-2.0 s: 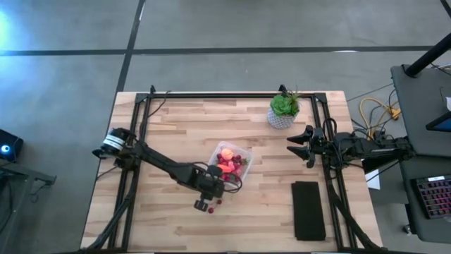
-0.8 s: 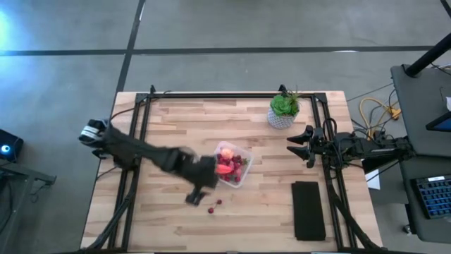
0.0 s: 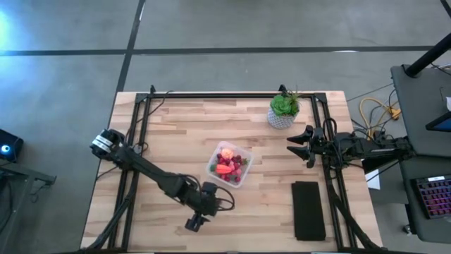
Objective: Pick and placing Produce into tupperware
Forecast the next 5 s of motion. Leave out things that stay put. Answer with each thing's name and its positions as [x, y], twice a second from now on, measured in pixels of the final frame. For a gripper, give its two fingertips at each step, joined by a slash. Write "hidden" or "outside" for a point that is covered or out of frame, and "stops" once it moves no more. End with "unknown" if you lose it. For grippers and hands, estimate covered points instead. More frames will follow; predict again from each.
dark red cherry: [219, 202] hidden hidden hidden hidden hidden hidden hidden [242, 167] stops
robot's left gripper: [215, 210]/[210, 221] [213, 208]/[210, 218] [214, 208]/[212, 213] [213, 209]/[212, 213] [210, 194]/[209, 199] [226, 163]/[225, 167] [227, 164]/[226, 170] [211, 177]/[209, 189] [205, 211]/[198, 222] [201, 203]/[196, 211] [201, 202]/[198, 206]

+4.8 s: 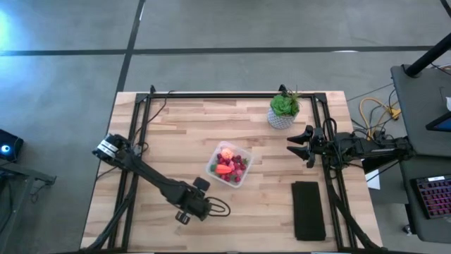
robot's left gripper: [201, 201]/[198, 206] [201, 200]/[199, 205] [203, 194]/[203, 196] [222, 156]/[222, 158] [227, 154]/[227, 156] [228, 160]/[227, 166] [222, 162]/[223, 175] [210, 162]/[209, 177] [195, 155]/[191, 168] [180, 145]/[178, 156] [176, 142]/[176, 151]

